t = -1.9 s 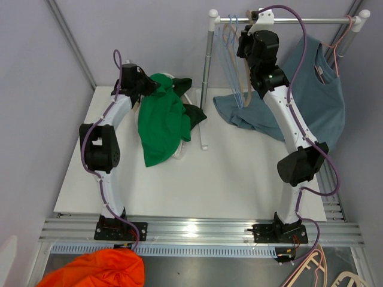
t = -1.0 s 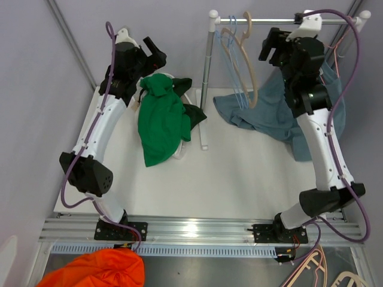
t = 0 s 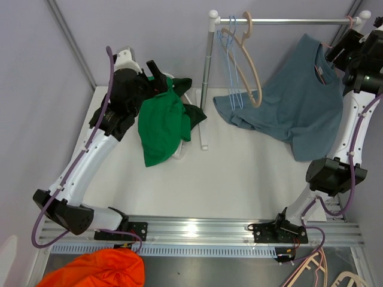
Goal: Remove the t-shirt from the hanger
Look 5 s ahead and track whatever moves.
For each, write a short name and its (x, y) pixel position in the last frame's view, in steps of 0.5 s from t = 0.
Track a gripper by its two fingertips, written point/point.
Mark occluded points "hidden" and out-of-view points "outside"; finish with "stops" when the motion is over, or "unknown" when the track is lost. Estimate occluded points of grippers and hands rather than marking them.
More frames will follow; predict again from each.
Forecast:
blue-grey t-shirt: (296, 105) (296, 104) (293, 105) (282, 100) (278, 99) (272, 112) (265, 137) (264, 147) (264, 145) (262, 143) (257, 140)
pink wire hanger: (330, 53) (330, 52) hidden hidden (315, 51) (307, 65) (305, 97) (302, 104) (296, 104) (288, 106) (286, 107)
robot's left gripper: (142, 83)/(165, 76) (148, 80)/(170, 73) (150, 78)/(172, 72) (150, 77)/(172, 71) (150, 76)/(172, 71) (149, 75)/(171, 71) (173, 98)/(195, 111) (215, 145)/(232, 167) (240, 156)/(255, 180) (257, 154)/(273, 177) (263, 163)/(263, 163)
robot's right gripper: (331, 52)/(347, 60) (320, 50)/(332, 55) (328, 44)/(333, 46) (327, 43)/(327, 43) (315, 35)/(315, 35) (310, 49)/(310, 49) (311, 85)/(311, 85) (313, 86)/(313, 86) (309, 86)/(309, 86) (299, 86)/(299, 86) (299, 86)/(299, 86)

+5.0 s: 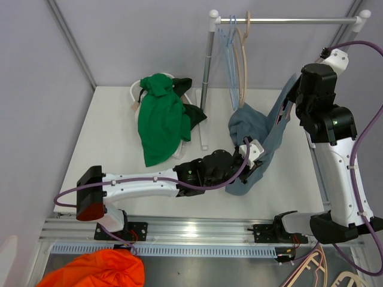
blue-grey t-shirt: (257, 139) (253, 160) (252, 158) (251, 155) (246, 155) (193, 120) (176, 99) (171, 87) (175, 105) (177, 114) (175, 113)
pink wire hanger: (286, 106) (284, 114) (287, 115) (290, 119) (284, 104) (279, 69) (267, 62) (261, 63) (259, 65) (258, 66) (256, 67)
robot's left gripper: (263, 162)/(263, 162) (254, 201)/(254, 201) (248, 191)/(248, 191) (263, 167)/(263, 167) (242, 161)/(242, 161) (180, 53)/(180, 53) (173, 20)/(173, 20) outside (156, 64)/(156, 64) (164, 96)/(164, 96) (147, 107)/(163, 99)
robot's right gripper: (299, 86)/(299, 86) (297, 87)/(297, 87) (294, 86)/(294, 86) (294, 92)/(294, 92) (287, 73)/(287, 73) (272, 39)/(272, 39) (261, 35)/(261, 35) (255, 40)/(255, 40) (253, 44)/(253, 44) (252, 45)/(252, 45) (247, 47)/(251, 46)

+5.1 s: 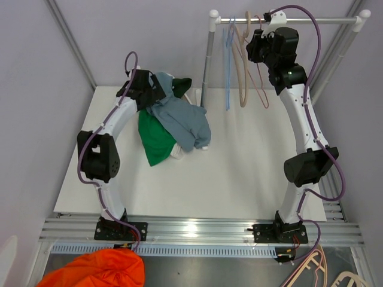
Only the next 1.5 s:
robot's left gripper: (145, 105)/(162, 97) (138, 88)/(157, 79) (138, 119)/(159, 118) (139, 148)/(158, 148)
robot's right gripper: (247, 47)/(252, 47) (255, 50)/(280, 50) (269, 94)/(293, 97) (252, 137)/(273, 140)

